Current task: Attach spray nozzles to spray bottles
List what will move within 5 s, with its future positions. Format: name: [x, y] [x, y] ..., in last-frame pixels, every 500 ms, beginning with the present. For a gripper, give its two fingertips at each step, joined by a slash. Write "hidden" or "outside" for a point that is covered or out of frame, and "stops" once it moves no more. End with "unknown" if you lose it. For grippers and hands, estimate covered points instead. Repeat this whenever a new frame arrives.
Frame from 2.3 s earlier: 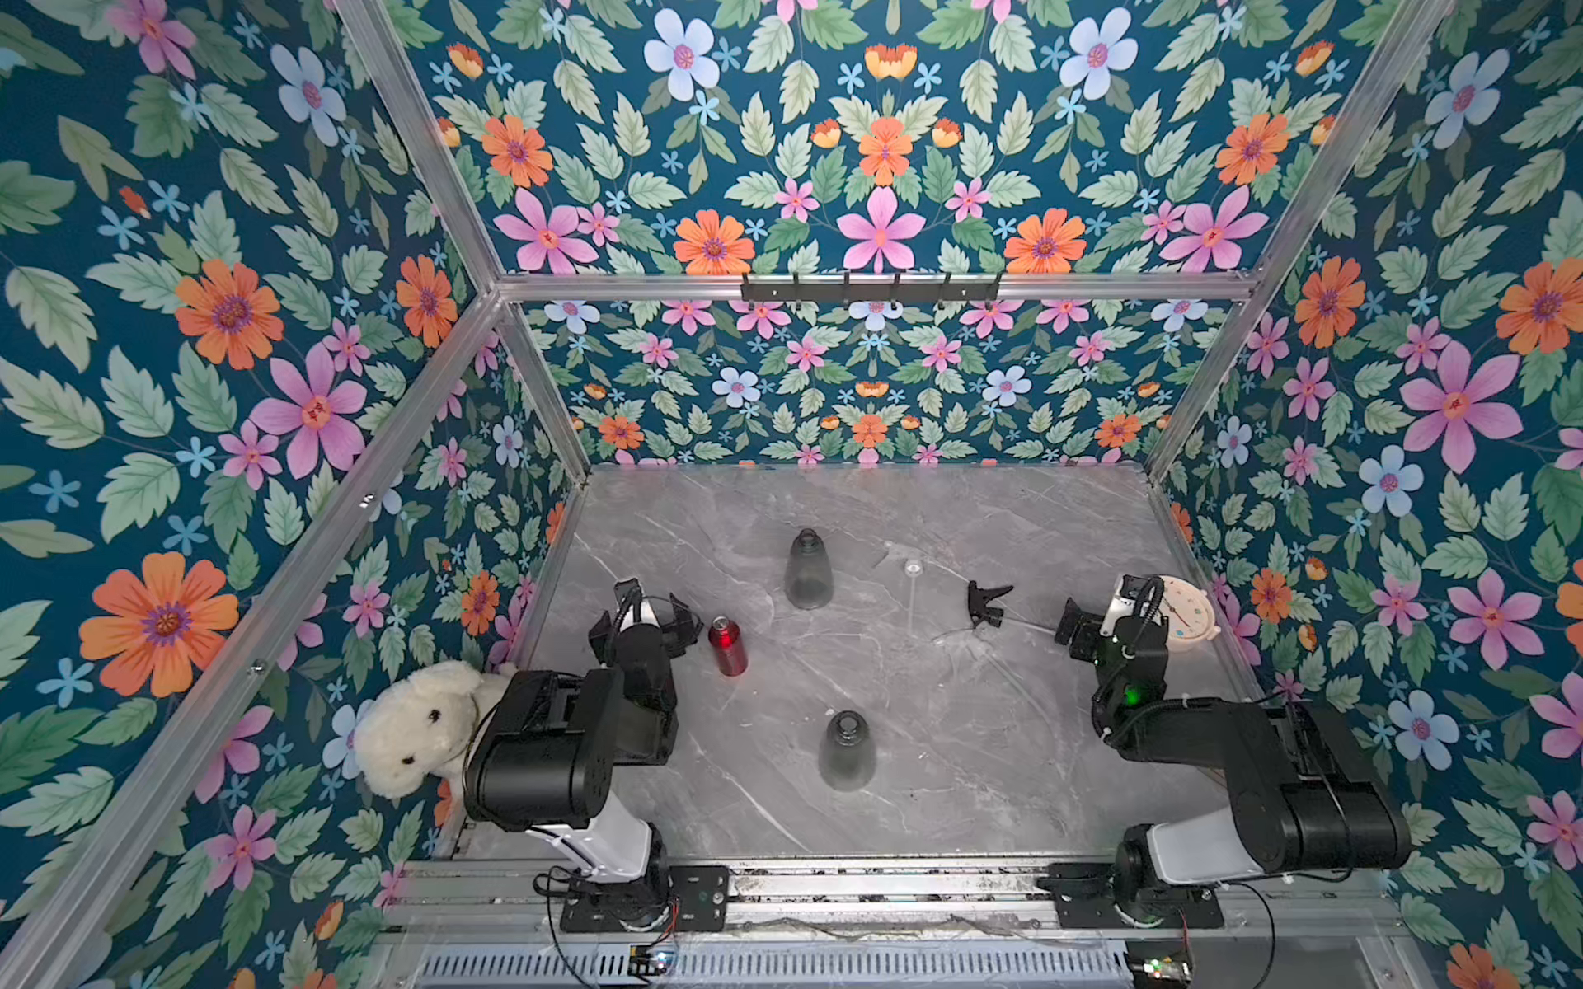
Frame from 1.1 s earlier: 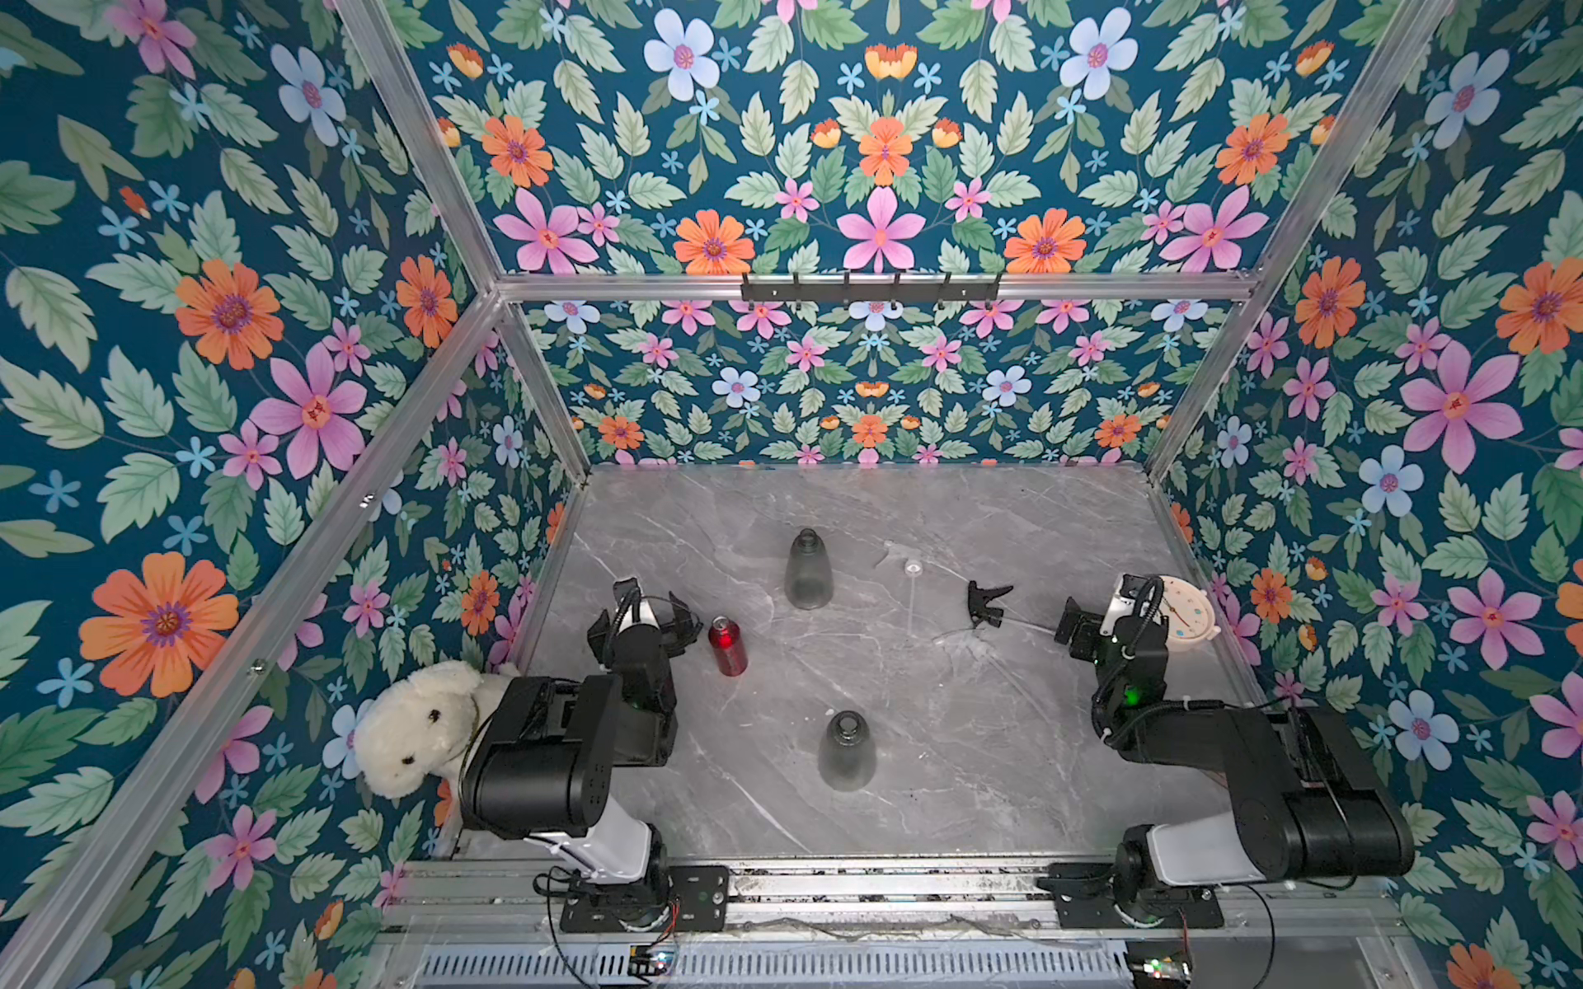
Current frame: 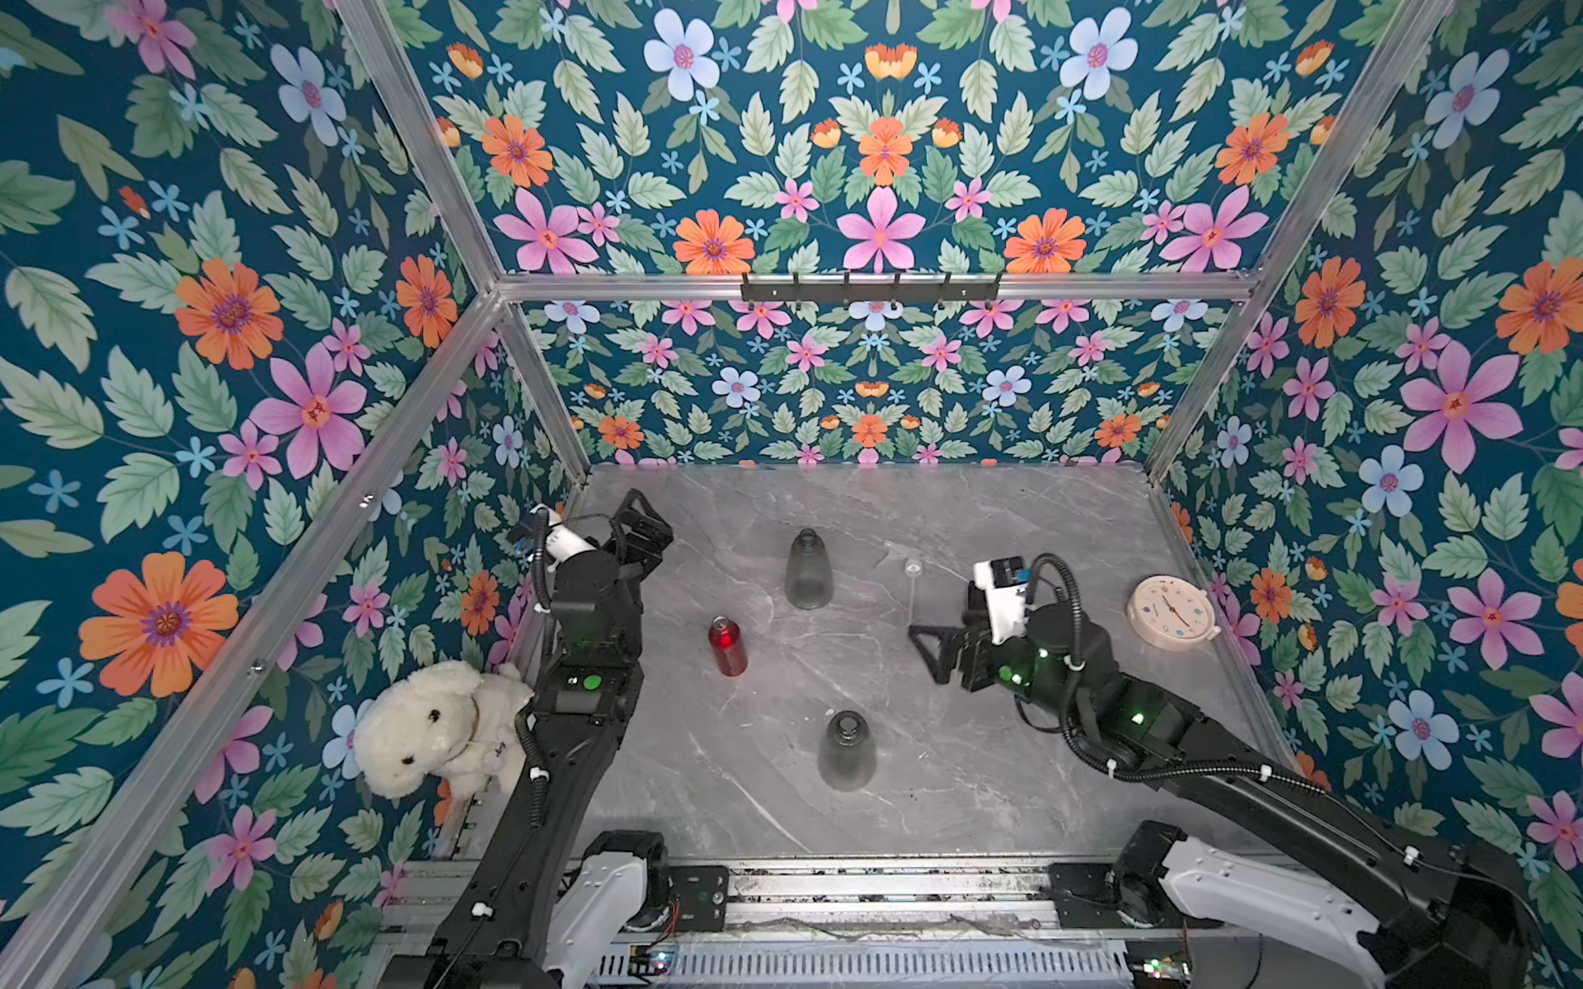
translucent grey spray bottle: [846, 749] [846, 749] [846, 749] [862, 726] [914, 687] [949, 678] [950, 687] [915, 685] [905, 680] [902, 670] [897, 656]
left gripper: [623, 502]/[638, 490] [700, 554]/[730, 541] [702, 564]/[732, 549] [724, 567]/[755, 552] [794, 588]/[827, 607] [852, 623]/[887, 673] [895, 643]/[918, 712] [920, 670]/[937, 737] [913, 673]/[933, 737] [909, 673]/[930, 733] [903, 668]/[926, 722]
right gripper: [908, 630]/[952, 618] [826, 729]/[858, 715] [819, 752]/[853, 724] [840, 715]/[878, 689] [900, 664]/[938, 635] [936, 648]/[974, 614] [933, 655]/[970, 616] [900, 653]/[935, 616] [890, 653]/[923, 611] [896, 647]/[924, 604] [912, 639]/[933, 596]

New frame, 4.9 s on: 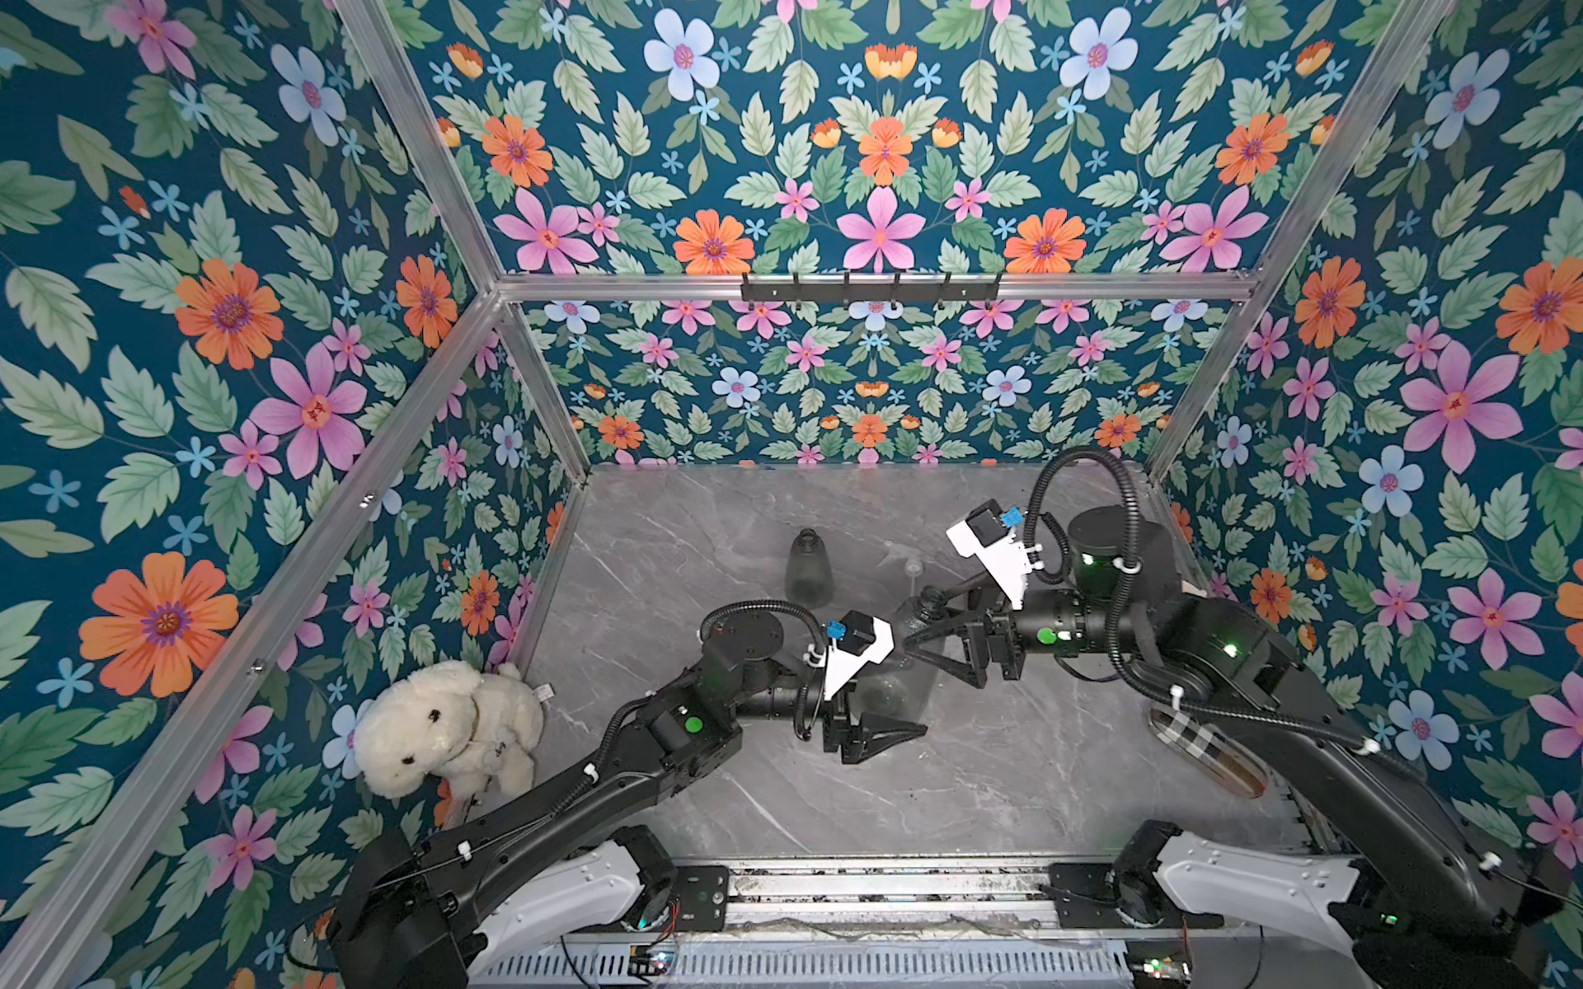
translucent grey spray bottle: [900, 663] [884, 630] [873, 624] [863, 626] [862, 627] [860, 627] [858, 626] [857, 630] [858, 642] stops
white spray nozzle: hidden [952, 643] [952, 643] [952, 643] [952, 643] [954, 642] [957, 640] [975, 556] [952, 475] [911, 452] [877, 468]
left gripper: [905, 673]/[927, 729] [893, 648]/[919, 694] [885, 642]/[913, 685] [878, 640]/[908, 682] [877, 642]/[905, 684] [876, 642]/[903, 683] [876, 640]/[903, 680] [872, 642]/[902, 683] [873, 655]/[902, 697] stops
right gripper: [900, 643]/[925, 598] [960, 624]/[962, 588] [973, 634]/[970, 591] [973, 648]/[970, 597] [964, 646]/[961, 609] [962, 647]/[954, 616] [962, 645]/[952, 616] [968, 569]/[972, 542] [947, 481]/[955, 461] [911, 466]/[920, 443] [880, 479]/[887, 455]

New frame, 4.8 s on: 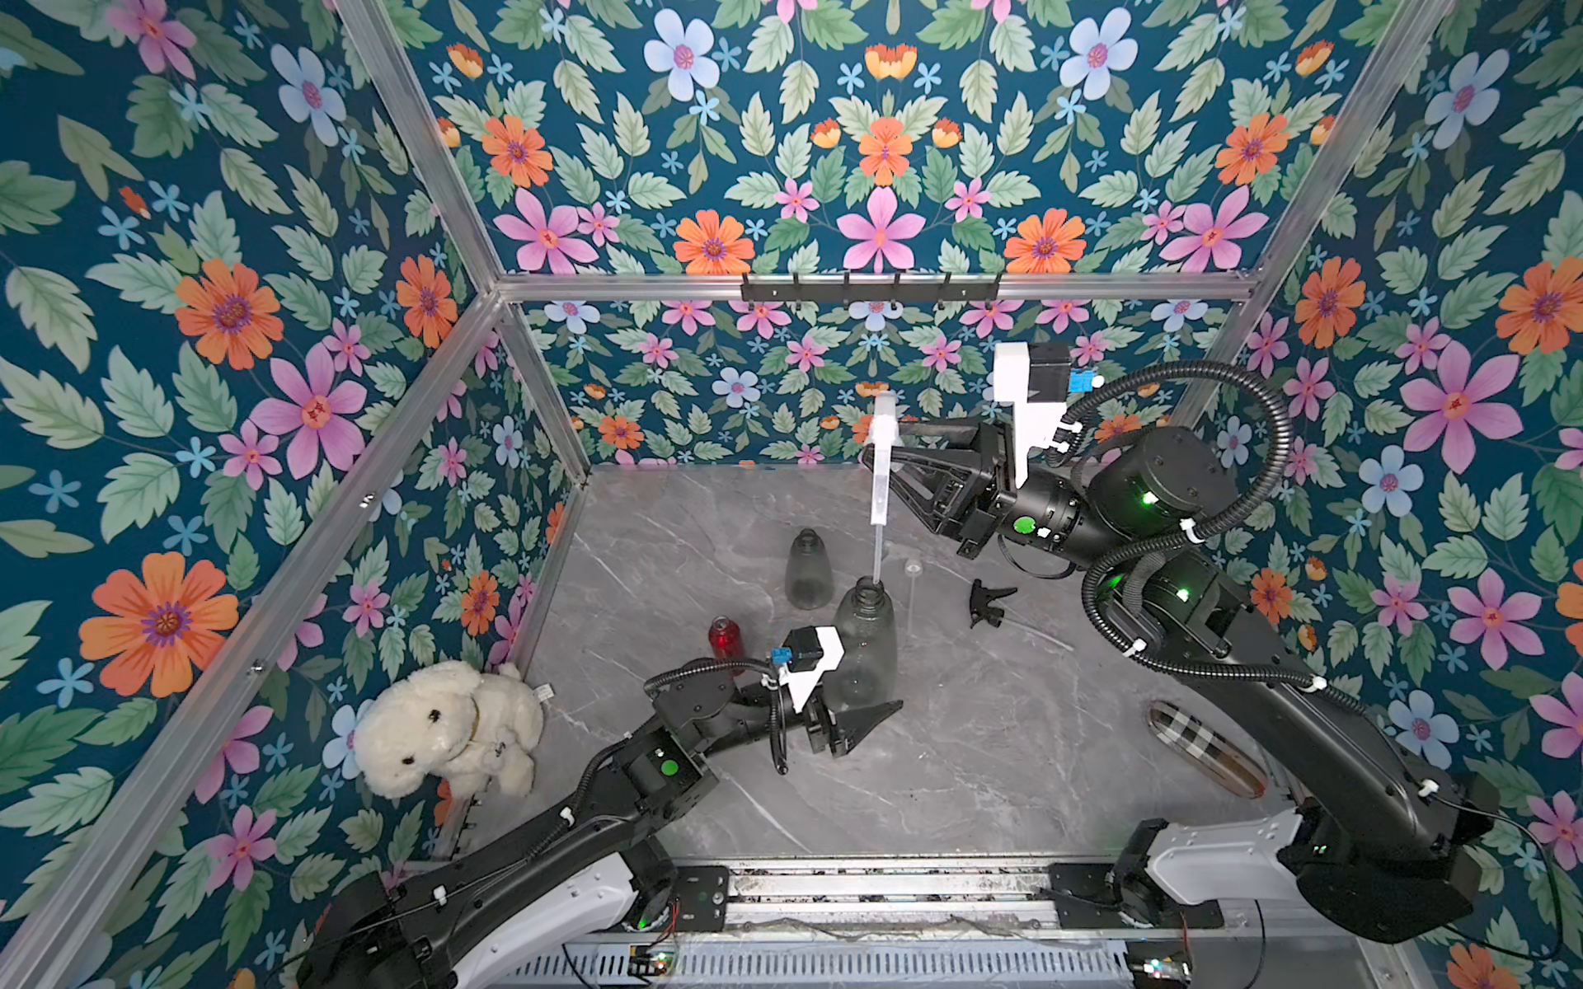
white spray nozzle: [883, 462] [867, 476] [853, 514] [851, 543] [851, 558] [853, 583] [863, 592] [873, 596] [861, 590] [855, 587] [842, 581]
left gripper: [876, 663]/[905, 705] [872, 659]/[901, 701] [862, 651]/[895, 690] [855, 641]/[895, 678] stops
right gripper: [886, 475]/[893, 450] [872, 486]/[877, 464] [858, 521]/[863, 501] [856, 553]/[858, 531] [856, 568]/[858, 548] [858, 593]/[860, 575] [865, 604]/[868, 581] [863, 608]/[866, 584] [859, 602]/[864, 581] [855, 601]/[861, 583] [841, 597]/[852, 580]

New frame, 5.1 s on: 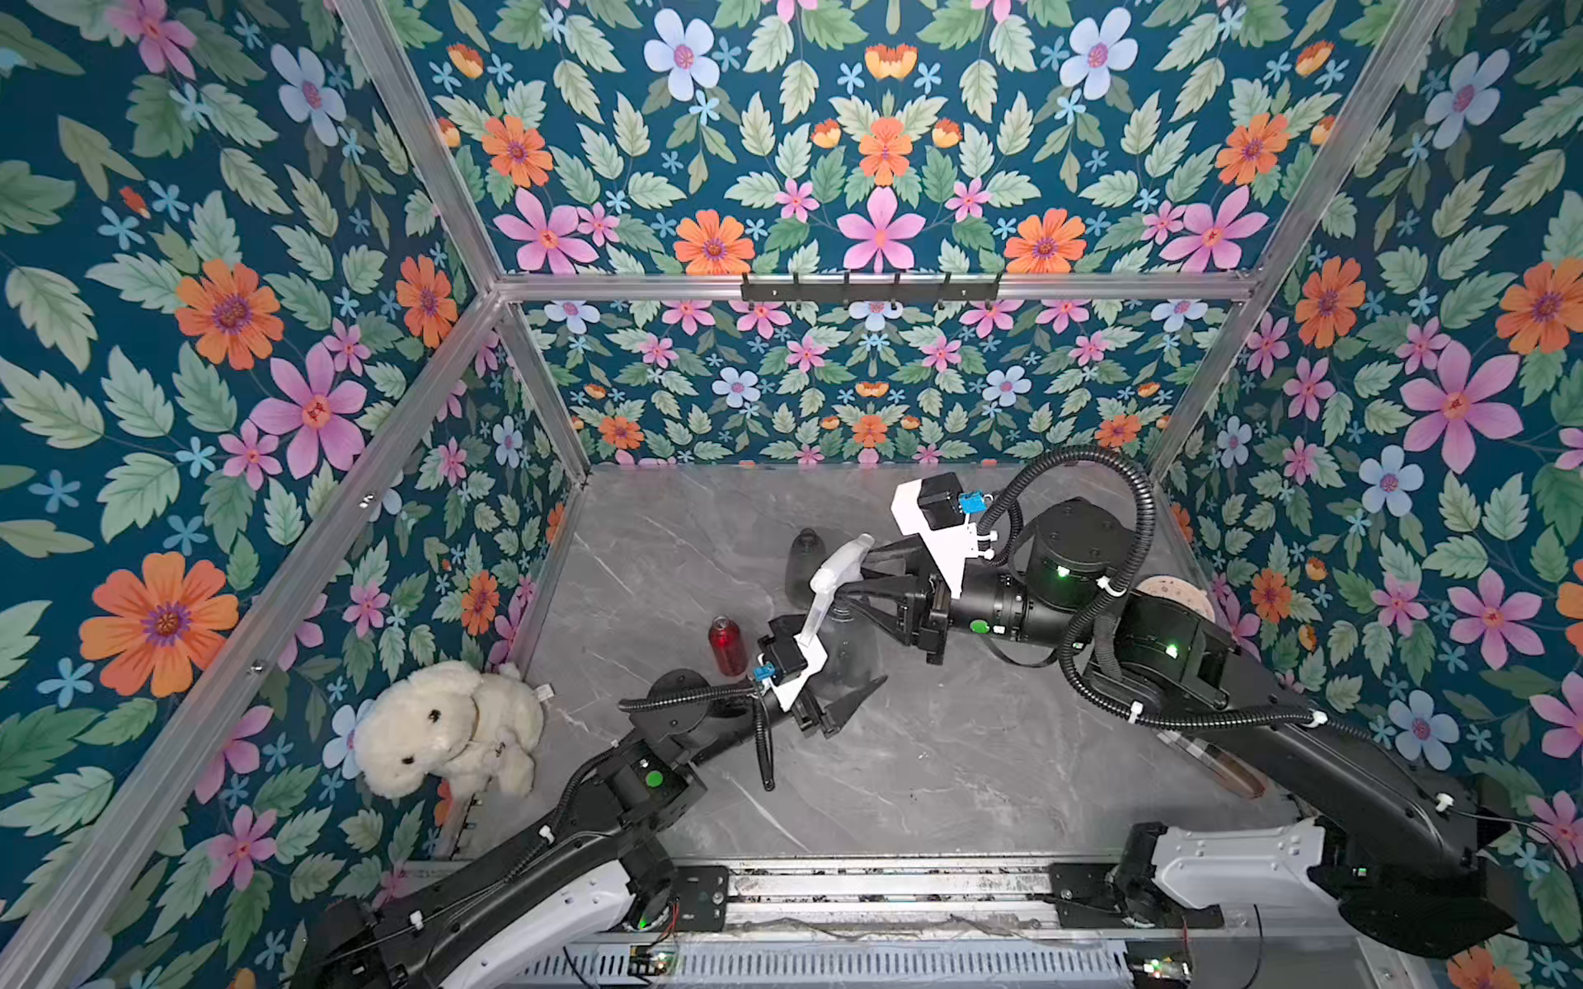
white spray nozzle: [839, 579] [825, 559] [815, 541] [810, 551] [793, 555] [801, 563] [823, 577] [836, 585] stops
left gripper: [843, 645]/[888, 677] [833, 632]/[881, 656] [825, 620]/[876, 638] [825, 622]/[877, 641] [823, 618]/[881, 635] [834, 629]/[890, 653] [855, 647]/[899, 683] [868, 658]/[903, 697] stops
right gripper: [836, 596]/[848, 579] [819, 574]/[837, 559] [812, 556]/[834, 543] [809, 565]/[844, 547] [854, 581]/[893, 547] [883, 577]/[912, 523] [869, 574]/[881, 511] [845, 589]/[844, 539] [841, 591]/[838, 559] [848, 585]/[848, 555] [857, 589]/[860, 544]

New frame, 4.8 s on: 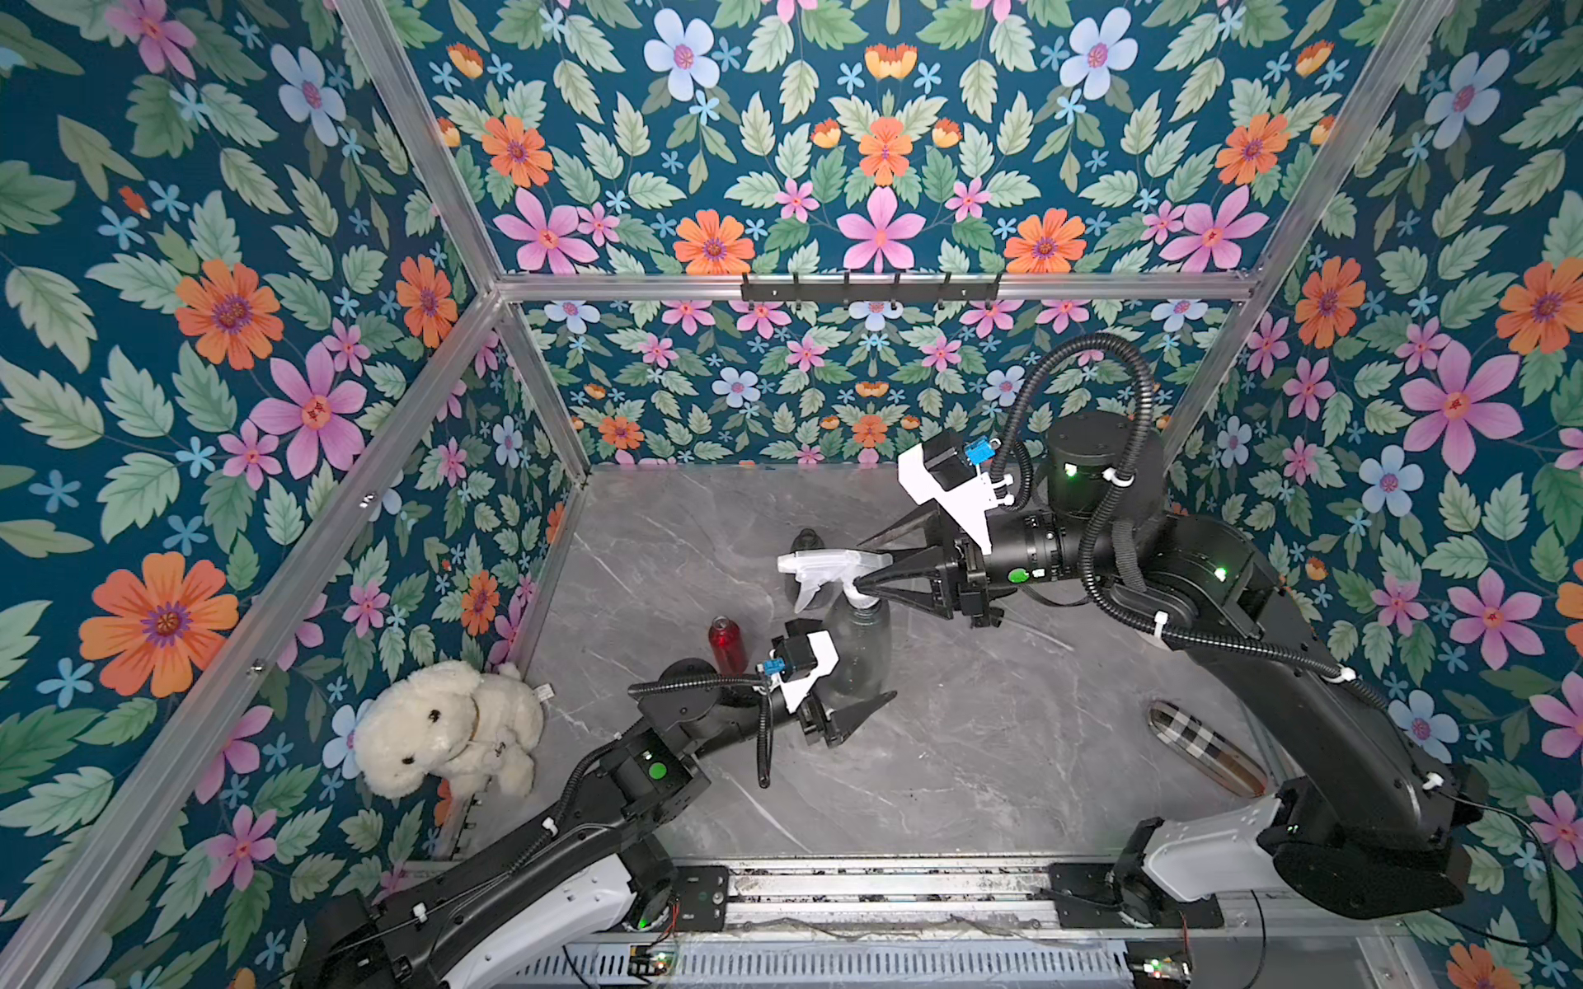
translucent grey spray bottle: [856, 653] [863, 660] [870, 665] [864, 663] [853, 652] [843, 644] [837, 637] [836, 637] [836, 634] [834, 627] [831, 621]
white spray nozzle: [834, 576] [849, 583] [856, 588] [854, 585] [844, 567] [832, 553] [817, 545] [818, 546] [823, 540] [820, 531] [816, 529]
left gripper: [863, 655]/[898, 692] [873, 663]/[904, 706] [878, 673]/[907, 717] [868, 671]/[899, 712] [856, 661]/[894, 698] [843, 654]/[889, 687] [837, 643]/[888, 671] [836, 642]/[886, 670] [836, 639]/[887, 666] [834, 632]/[886, 659] [831, 628]/[883, 653]
right gripper: [853, 584]/[853, 551] [857, 590]/[861, 547] [854, 586]/[854, 564] [855, 583]/[855, 563] [849, 566]/[852, 550] [839, 555]/[844, 540] [822, 548]/[829, 531] [817, 548]/[826, 531] [820, 549]/[834, 530] [819, 563]/[848, 533] [816, 588]/[858, 539]

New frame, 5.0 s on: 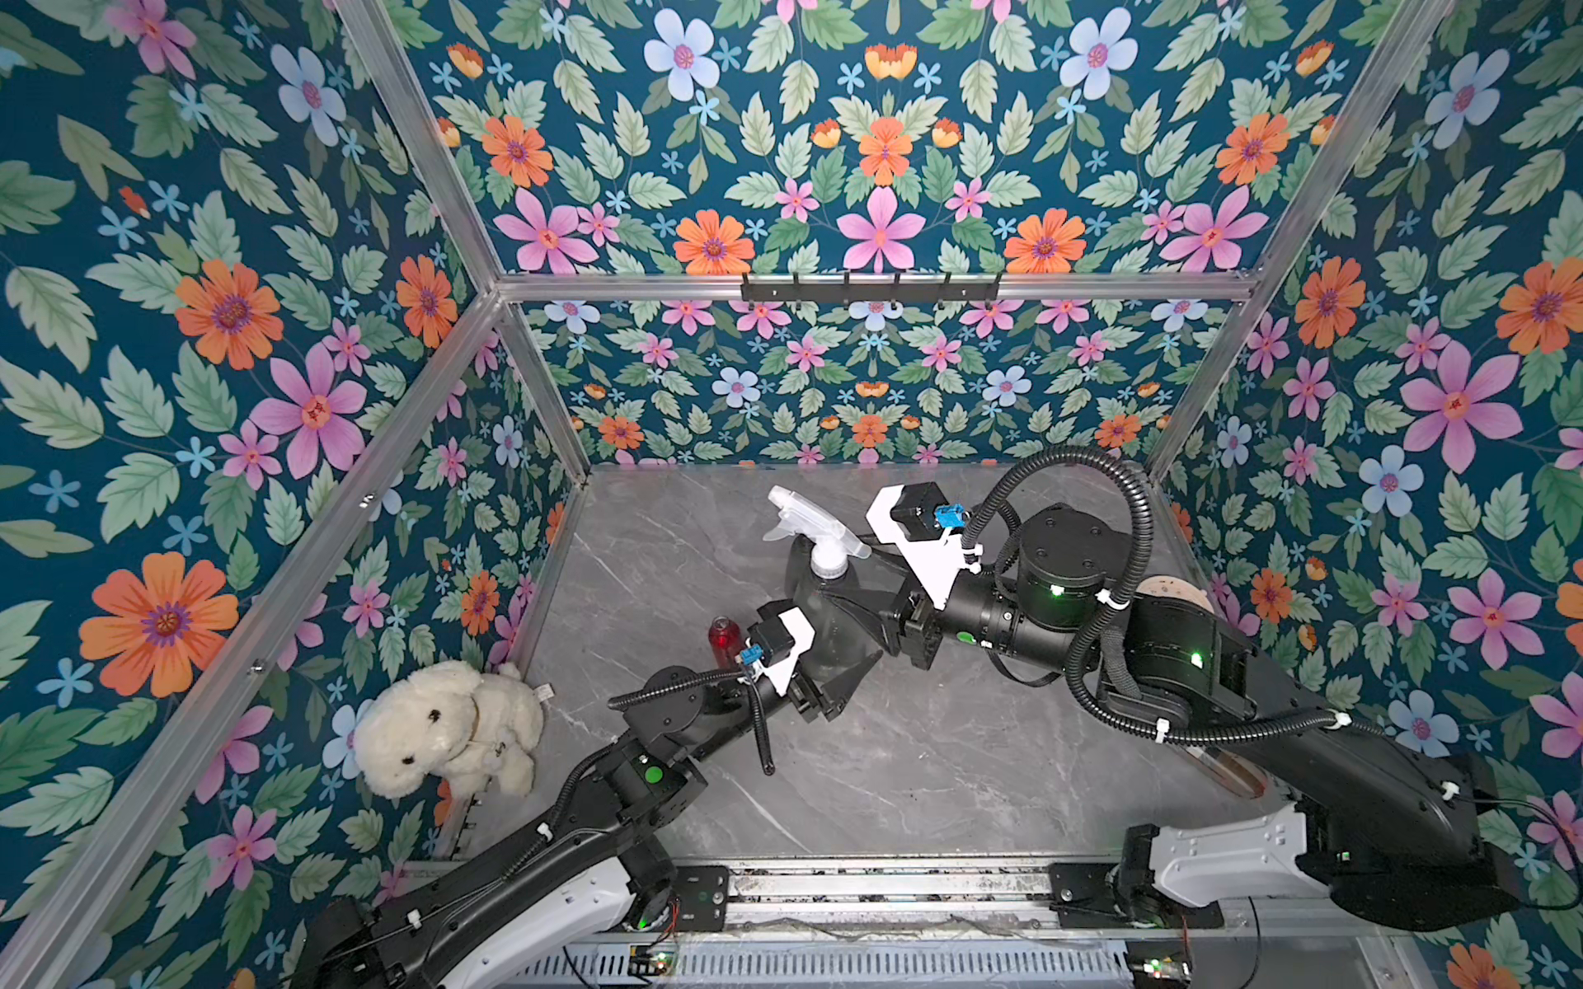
translucent grey spray bottle: [831, 621] [836, 628] [846, 643] [853, 648] [847, 636] [836, 620] [833, 616] [835, 621] [831, 621] [834, 626] [848, 655]
white spray nozzle: [816, 529] [824, 539] [840, 552] [851, 556] [846, 541] [828, 522] [829, 520] [837, 527] [831, 530] [833, 538] [856, 569]
left gripper: [831, 628]/[883, 653] [836, 633]/[888, 660] [851, 646]/[896, 680] [861, 650]/[900, 687] [851, 639]/[894, 671] [833, 622]/[883, 646] [827, 619]/[880, 639] [828, 623]/[883, 643] [827, 623]/[882, 643] [833, 626]/[888, 651] [856, 655]/[900, 692]
right gripper: [816, 588]/[858, 539] [888, 596]/[908, 534] [869, 604]/[879, 549] [848, 608]/[868, 569] [837, 595]/[861, 566] [815, 574]/[843, 555] [808, 574]/[841, 556] [810, 587]/[851, 561] [824, 603]/[876, 560] [895, 606]/[924, 551] [908, 571]/[918, 534]

